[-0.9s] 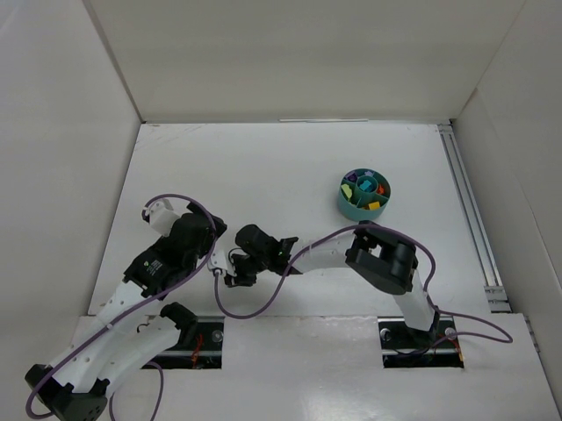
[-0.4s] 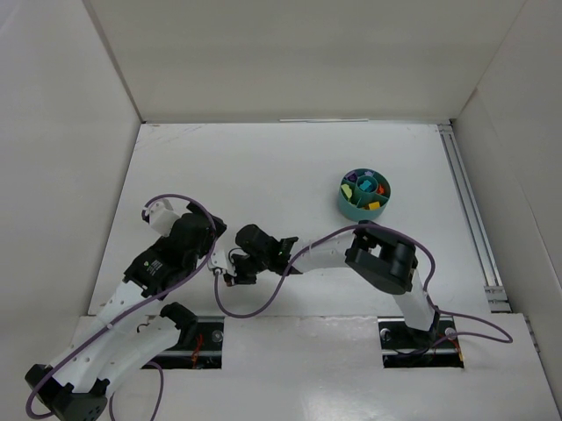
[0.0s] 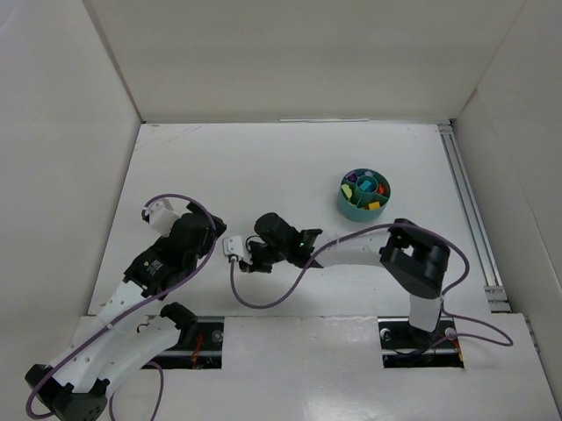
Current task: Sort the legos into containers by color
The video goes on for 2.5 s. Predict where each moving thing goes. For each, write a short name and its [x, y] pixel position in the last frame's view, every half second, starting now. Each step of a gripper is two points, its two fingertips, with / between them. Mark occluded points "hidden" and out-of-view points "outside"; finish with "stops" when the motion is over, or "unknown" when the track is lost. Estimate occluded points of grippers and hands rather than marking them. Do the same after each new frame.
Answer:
robot's left gripper: [197, 243]/[220, 220] [202, 236]/[227, 214] [211, 230]/[239, 212] stops
robot's right gripper: [241, 269]/[241, 267] [336, 188]/[337, 186] [382, 180]/[383, 179] [380, 178]/[385, 174] [380, 179]/[406, 164] [431, 204]/[469, 201]

